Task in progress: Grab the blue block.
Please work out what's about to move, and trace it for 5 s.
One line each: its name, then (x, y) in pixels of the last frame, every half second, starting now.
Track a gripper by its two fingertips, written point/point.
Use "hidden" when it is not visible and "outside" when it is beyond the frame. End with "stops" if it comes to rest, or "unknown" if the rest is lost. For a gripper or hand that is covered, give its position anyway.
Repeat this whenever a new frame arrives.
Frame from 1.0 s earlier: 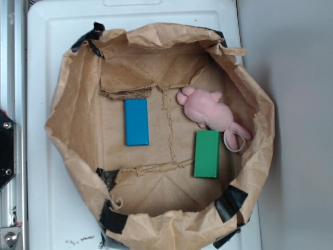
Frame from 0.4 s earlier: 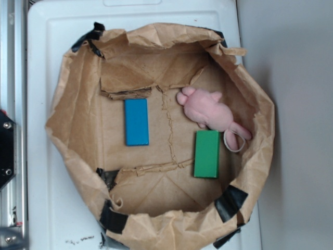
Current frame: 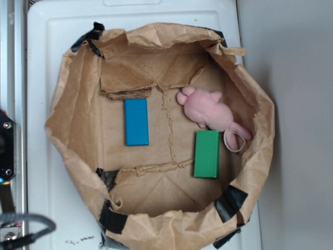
green block: (207, 154) (207, 154) (207, 154) (207, 154) (207, 154) (208, 154) (210, 153) (209, 157) (205, 164) stops
pink plush bunny: (211, 113) (211, 113) (211, 113) (211, 113) (211, 113) hidden hidden hidden (206, 93) stops
black robot gripper: outside outside outside (181, 48)/(178, 157) (194, 56)/(205, 144) (210, 67)/(215, 139) (227, 77)/(225, 135) (222, 73)/(220, 128) (203, 59)/(204, 119) (163, 55)/(180, 117) (149, 68)/(169, 121)

